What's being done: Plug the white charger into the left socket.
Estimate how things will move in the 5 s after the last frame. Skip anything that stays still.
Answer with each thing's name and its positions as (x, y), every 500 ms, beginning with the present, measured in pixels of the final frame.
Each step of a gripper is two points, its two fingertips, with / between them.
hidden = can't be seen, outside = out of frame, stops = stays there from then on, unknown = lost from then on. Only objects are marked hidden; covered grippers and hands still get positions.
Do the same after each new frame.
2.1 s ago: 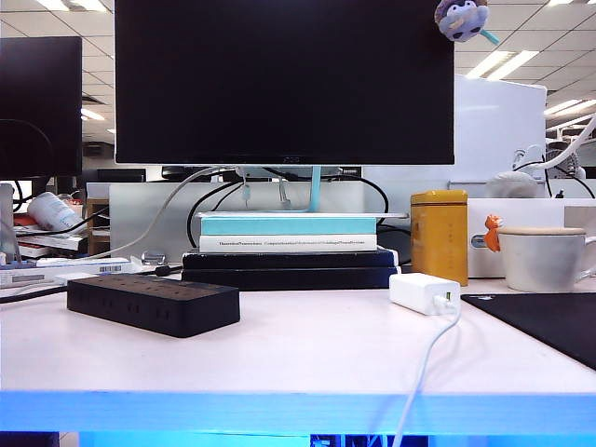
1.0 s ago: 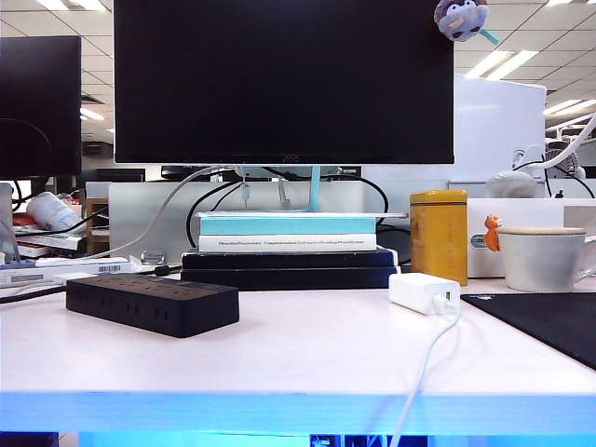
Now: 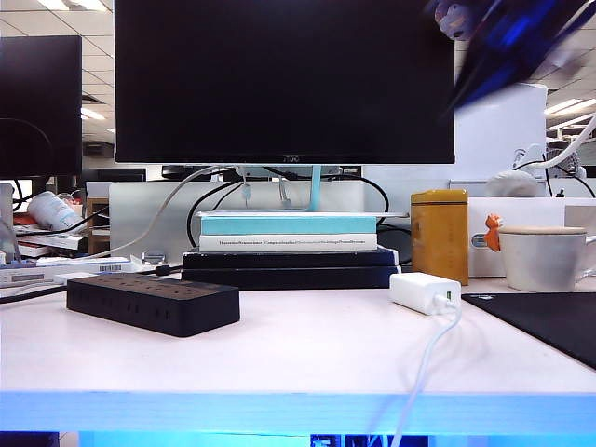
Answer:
white charger with cable: (425, 293) (424, 293) (423, 293) (384, 228) (297, 81) (259, 19) hidden hidden hidden hidden hidden
robot's right gripper: (444, 120)/(445, 120) (392, 253)/(452, 258) (398, 292)/(457, 294) (386, 263)/(415, 268) (291, 70)/(306, 103) outside/(259, 29) outside outside outside outside outside

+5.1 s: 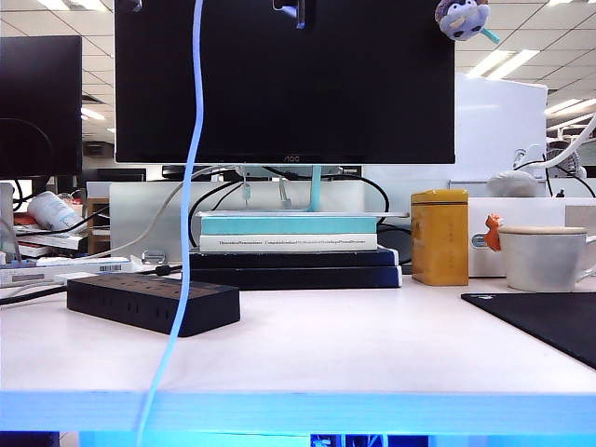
white charger with cable: hidden hidden hidden hidden hidden hidden hidden (52, 222) (41, 265) (28, 286) (26, 284)
robot's right gripper: outside outside outside outside outside outside outside outside outside outside/(170, 40) (100, 61)/(132, 111)

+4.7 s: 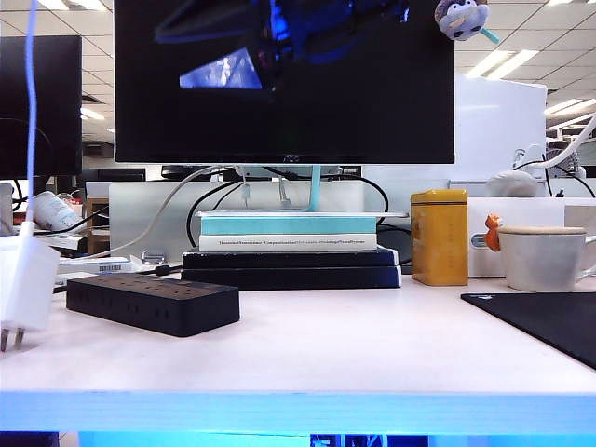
white charger with cable: (23, 284) (28, 284) (31, 283) (34, 283) (35, 282) (36, 280) (39, 279) (40, 275) (46, 247) (93, 209) (139, 193)
robot's left gripper: outside outside outside outside outside outside outside outside (92, 18)/outside (78, 27)/outside (58, 50)/(97, 25)
robot's right gripper: (159, 36)/(182, 82) (61, 105)/(108, 154) (2, 155)/(83, 182) outside/(88, 223) outside/(73, 248) outside/(82, 266) (1, 268)/(68, 275) (5, 260)/(62, 267) (11, 252)/(66, 256) (100, 178)/(143, 187) (148, 172)/(185, 181)

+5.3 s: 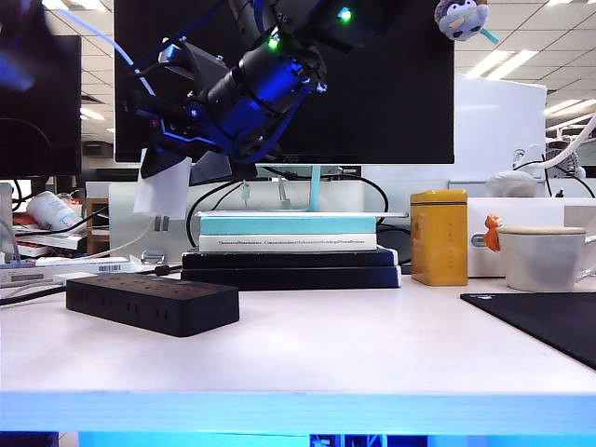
white charger with cable: (163, 185) (155, 194) (149, 210) (147, 224) (146, 235) (143, 238) (140, 241) (138, 242) stops
robot's left gripper: (25, 83)/(74, 77) outside/(9, 126) (20, 78)/(78, 66) (21, 76)/(79, 61) (21, 76)/(79, 61) (21, 76)/(79, 61) (40, 94)/(96, 81) (62, 90)/(99, 84) (112, 156)/(113, 155) (119, 167)/(120, 166) (117, 193)/(117, 193)
robot's right gripper: (146, 172)/(183, 180) (138, 179)/(175, 188) (133, 198)/(170, 205) (132, 209)/(171, 217) (119, 222)/(159, 230) (130, 230)/(168, 235) (125, 233)/(163, 234) (121, 234)/(159, 232) stops

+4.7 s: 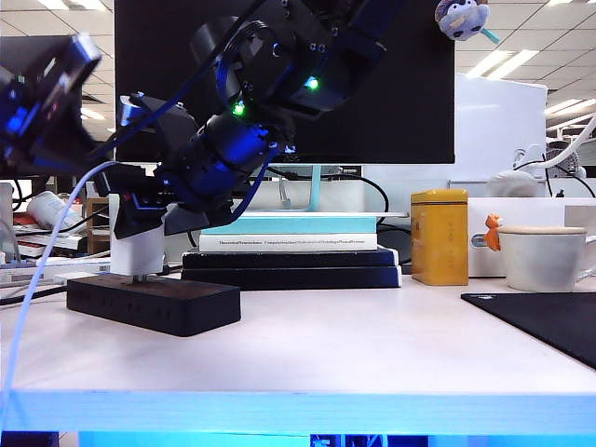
robot's left gripper: (119, 176)/(120, 176) (114, 196)/(115, 195) (120, 198)/(120, 197) (124, 214)/(125, 213) (118, 218)/(119, 217) (119, 221)/(119, 221) (120, 226)/(121, 226) (121, 227)/(121, 227) (122, 225)/(123, 225) (111, 208)/(112, 207) (52, 220)/(53, 220)
robot's right gripper: (121, 233)/(160, 232) (117, 233)/(156, 231) (112, 232)/(153, 230) (114, 241)/(155, 238) (110, 248)/(151, 245) (107, 254)/(149, 251) (94, 288)/(160, 279) (96, 275)/(158, 268) (150, 231)/(177, 228) (213, 186)/(214, 186) (234, 143)/(234, 143)

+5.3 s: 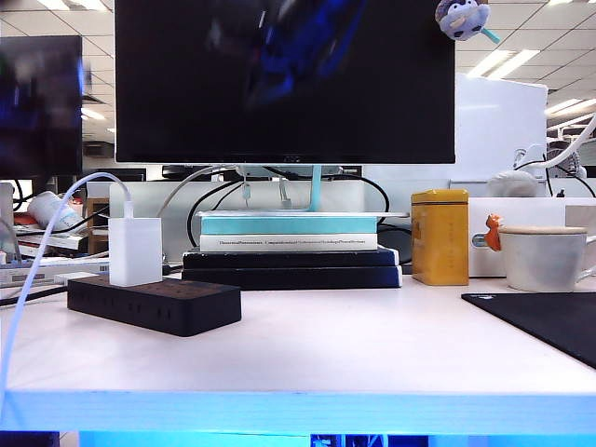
robot's left gripper: (51, 179)/(52, 179) outside outside outside outside outside outside outside outside outside outside
robot's right gripper: (249, 99)/(249, 99) outside outside (550, 130)/(551, 131) (566, 272)/(567, 272) (583, 328)/(584, 328) (583, 329)/(584, 329) (577, 258)/(578, 258) outside outside outside

